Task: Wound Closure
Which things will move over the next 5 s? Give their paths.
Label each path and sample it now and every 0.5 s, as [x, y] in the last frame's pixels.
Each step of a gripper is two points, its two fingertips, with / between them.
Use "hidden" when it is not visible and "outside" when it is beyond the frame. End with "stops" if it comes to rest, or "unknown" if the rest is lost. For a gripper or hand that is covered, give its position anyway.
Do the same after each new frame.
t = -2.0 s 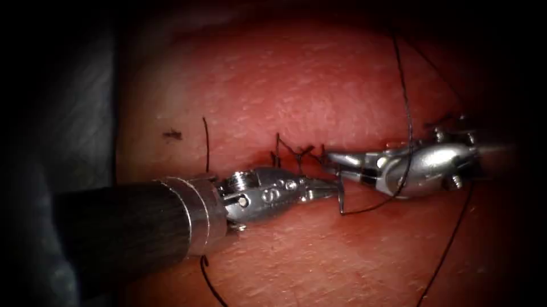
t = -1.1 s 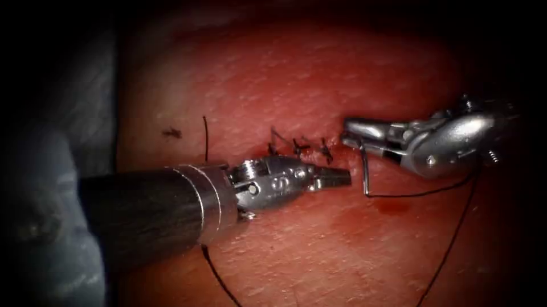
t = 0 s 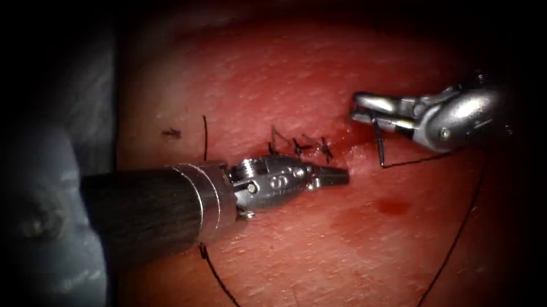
curved suture needle: [377, 136] [371, 92] [361, 99] [352, 115] [350, 120] [348, 118] [343, 115] [335, 121] [334, 130] [338, 144] [337, 150]
black suture thread: [462, 162] [465, 136] [460, 136] [455, 136] [451, 134] [446, 129] [439, 123] [431, 117] [425, 115] stops
left gripper: [349, 172]/[349, 181] [346, 147]/[347, 156] [351, 153]/[352, 163] [351, 158]/[352, 167] [351, 161]/[352, 170] [350, 166]/[351, 174] [351, 173]/[351, 180] [343, 175]/[343, 182] [337, 176]/[337, 184] [332, 178]/[332, 186] [330, 178]/[330, 185]
right gripper: [354, 97]/[351, 115] [357, 66]/[356, 83] [345, 71]/[345, 88] [334, 87]/[335, 104] [332, 92]/[332, 109] [330, 90]/[331, 107] [323, 90]/[325, 106] [319, 93]/[322, 106] [317, 99]/[320, 111] [321, 114]/[324, 126] [324, 118]/[327, 138]

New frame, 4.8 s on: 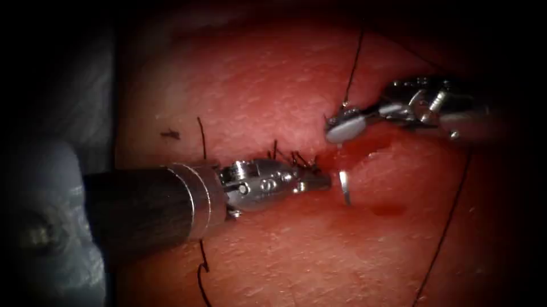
curved suture needle: [342, 155] [332, 145] [330, 139] [332, 130] [328, 116] [330, 124] [334, 138] [338, 147] [340, 149] [343, 150] [348, 154]
black suture thread: [427, 119] [417, 116] [412, 113] stops
left gripper: [331, 178]/[331, 186] [329, 177]/[329, 184] [328, 176]/[328, 183] [330, 176]/[330, 182] [330, 176]/[330, 183] [330, 175]/[330, 184] [330, 174]/[330, 186] [336, 173]/[336, 190] [351, 171]/[350, 196] [366, 170]/[365, 203] [379, 178]/[380, 191]
right gripper: [327, 125]/[329, 138] [321, 109]/[325, 138] [312, 99]/[314, 115] [312, 87]/[315, 98] [311, 74]/[313, 85] [320, 81]/[323, 96] [332, 94]/[335, 113] [345, 102]/[349, 122] [360, 100]/[364, 120] [374, 99]/[380, 118] [374, 104]/[380, 122]

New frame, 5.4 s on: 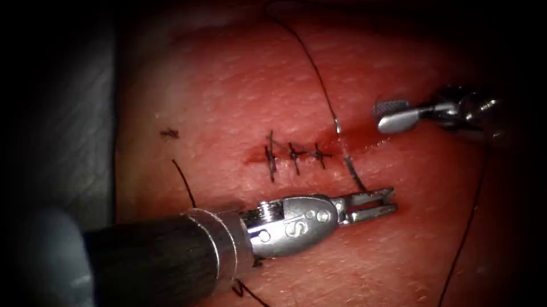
curved suture needle: [357, 175] [365, 197] [360, 167] [353, 129] [354, 114] [366, 132] [362, 142] [368, 145] [374, 144] [374, 146] [368, 149]
black suture thread: [402, 107] [402, 109] [393, 98] [382, 85] [375, 79] [372, 85] [372, 87] [372, 88] [372, 88] [372, 89] [367, 90]
left gripper: [392, 192]/[396, 208] [402, 213]/[405, 228] [397, 191]/[398, 207] [389, 163]/[389, 179] [387, 153]/[387, 169] [397, 172]/[396, 188] [386, 150]/[380, 214] [370, 165]/[366, 209] [358, 173]/[358, 182] [349, 155]/[348, 162] [346, 144]/[345, 151]
right gripper: [374, 108]/[379, 127] [380, 114]/[383, 130] [383, 109]/[388, 125] [386, 103]/[392, 119] [379, 101]/[386, 119] [357, 107]/[363, 128] [340, 121]/[347, 134] [345, 115]/[348, 125] [351, 107]/[355, 119] [353, 106]/[356, 119] [347, 104]/[350, 118]

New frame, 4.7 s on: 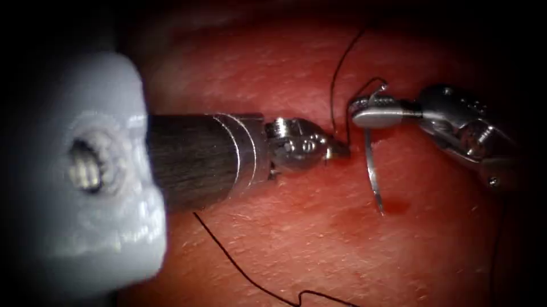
curved suture needle: [372, 147] [366, 150] [350, 119] [340, 121] [329, 122] [334, 119] [338, 118] [334, 118] [334, 119] [334, 124] [336, 125]
black suture thread: [372, 90] [363, 90] [359, 90] [359, 87] stops
left gripper: [350, 148]/[349, 154] [344, 142]/[342, 148] [330, 149]/[327, 155] [327, 152]/[325, 158] [325, 154]/[322, 160] [329, 168]/[328, 175] [366, 196]/[366, 205] [354, 193]/[354, 200] [348, 192]/[348, 199] [338, 195]/[338, 202] [340, 195]/[340, 202]
right gripper: [350, 104]/[353, 118] [345, 104]/[348, 118] [337, 68]/[338, 83] [328, 75]/[328, 90] [320, 82]/[319, 97] [324, 84]/[324, 100] [329, 81]/[328, 95] [322, 80]/[323, 95] [320, 80]/[321, 94] [320, 88]/[321, 101] [320, 88]/[322, 101]

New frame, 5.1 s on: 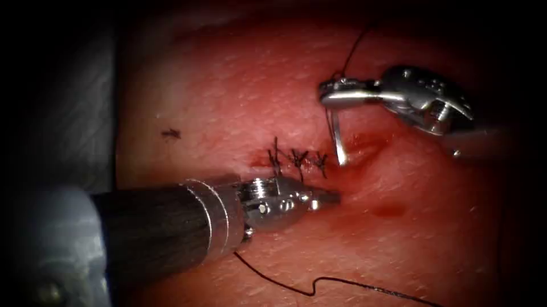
curved suture needle: [336, 125] [335, 124] [337, 125] [340, 126] [338, 129] [336, 131] [335, 137] [335, 143] stops
left gripper: [340, 195]/[340, 202] [344, 198]/[344, 205] [345, 200]/[345, 207] [345, 202]/[345, 209] [345, 204]/[345, 211] [346, 205]/[346, 212] [346, 205]/[346, 212] [345, 206]/[345, 212] [344, 207]/[344, 213] stops
right gripper: [320, 88]/[322, 101] [315, 91]/[318, 101] [318, 96]/[321, 105] [322, 101]/[326, 109] [319, 108]/[323, 115] [316, 115]/[319, 121] [316, 123]/[319, 130] [318, 132]/[321, 139] [319, 134]/[322, 141] [322, 137]/[325, 144] [323, 142]/[325, 149]

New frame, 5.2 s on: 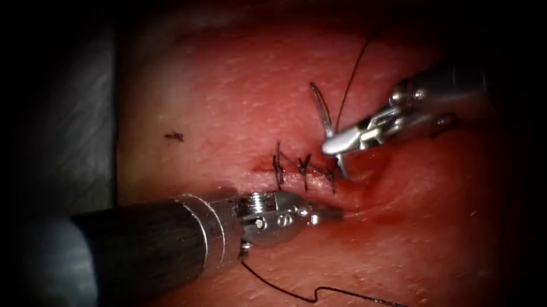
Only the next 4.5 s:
curved suture needle: [336, 147] [344, 168] [343, 157] [342, 145] [342, 136] [342, 136] [343, 147] [352, 163] [366, 180] [381, 196]
black suture thread: [359, 87] [363, 96] [359, 91] [355, 87] [352, 84] [352, 84] [354, 86] [359, 92] [363, 98] [365, 102]
left gripper: [343, 211]/[343, 217] [339, 209]/[339, 217] [348, 197]/[348, 215] [356, 186]/[356, 214] [365, 176]/[364, 210] [373, 171]/[373, 193] [376, 174]/[378, 190] [391, 185]/[396, 200] [406, 205]/[410, 223] [419, 228]/[422, 248]
right gripper: [322, 144]/[325, 151] [333, 173]/[337, 179] [354, 159]/[362, 162] [375, 144]/[387, 144] [390, 133]/[406, 131] [386, 135]/[402, 133] [381, 139]/[398, 137] [377, 141]/[394, 139] [375, 143]/[392, 141] [374, 146]/[391, 144]

